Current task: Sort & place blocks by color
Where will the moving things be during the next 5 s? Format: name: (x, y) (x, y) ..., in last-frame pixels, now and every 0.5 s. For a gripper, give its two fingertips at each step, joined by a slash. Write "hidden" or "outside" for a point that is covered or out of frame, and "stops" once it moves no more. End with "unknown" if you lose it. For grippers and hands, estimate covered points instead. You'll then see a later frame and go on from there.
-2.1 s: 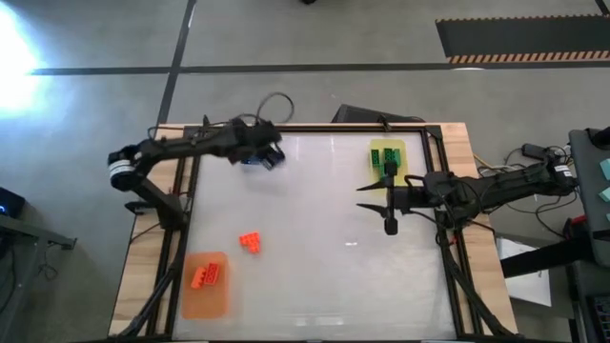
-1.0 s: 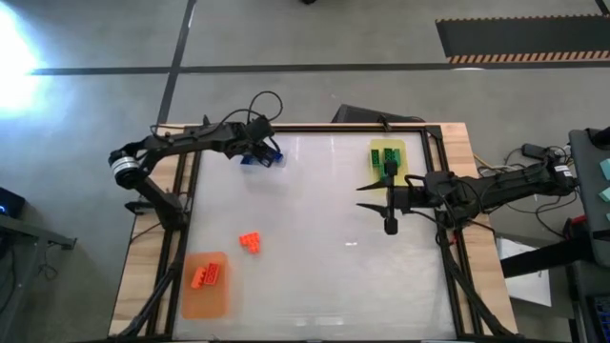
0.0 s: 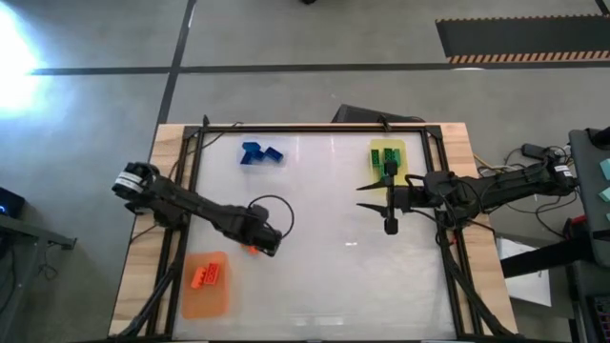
robot's left gripper: (253, 234)/(262, 239) (252, 238)/(254, 239) (256, 237)/(256, 238) (291, 242)/(291, 243) (290, 248)/(290, 248) (290, 248)/(290, 248) (288, 254)/(288, 254) (273, 252)/(273, 254) (273, 234)/(272, 245) stops

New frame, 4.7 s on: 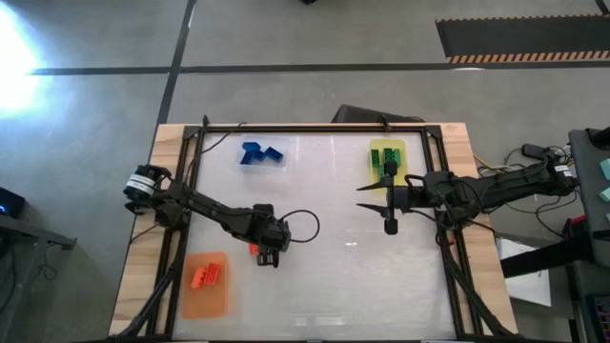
long orange block: hidden hidden hidden hidden (196, 315) hidden hidden hidden (204, 299) stops
robot's left gripper: (274, 231)/(274, 243) (275, 234)/(275, 241) (283, 240)/(283, 247) (252, 278)/(256, 286) (193, 312)/(200, 319) (189, 302)/(197, 308) (187, 296)/(195, 302) (185, 294)/(198, 305) (231, 289)/(244, 302) (257, 242)/(272, 250) (247, 242)/(261, 249)

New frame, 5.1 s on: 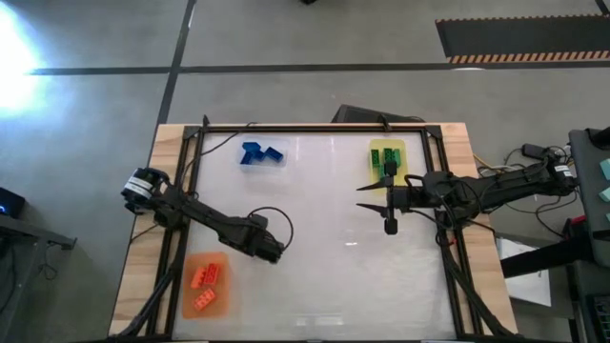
robot's left gripper: (249, 244)/(263, 250) (250, 244)/(261, 249) (261, 245)/(267, 249) (260, 283)/(263, 291) (217, 270)/(222, 278) (213, 270)/(219, 279) (220, 275)/(227, 286) (296, 262)/(294, 270) (296, 235)/(295, 235) (273, 225)/(273, 225) (251, 217)/(251, 217)
robot's right gripper: (357, 203)/(357, 191) (357, 203)/(357, 191) (357, 203)/(357, 191) (357, 203)/(357, 191) (357, 203)/(357, 191) (357, 203)/(357, 191) (357, 203)/(357, 191) (358, 214)/(357, 205) (370, 213)/(370, 207) (382, 208)/(382, 204) (392, 203)/(392, 200)

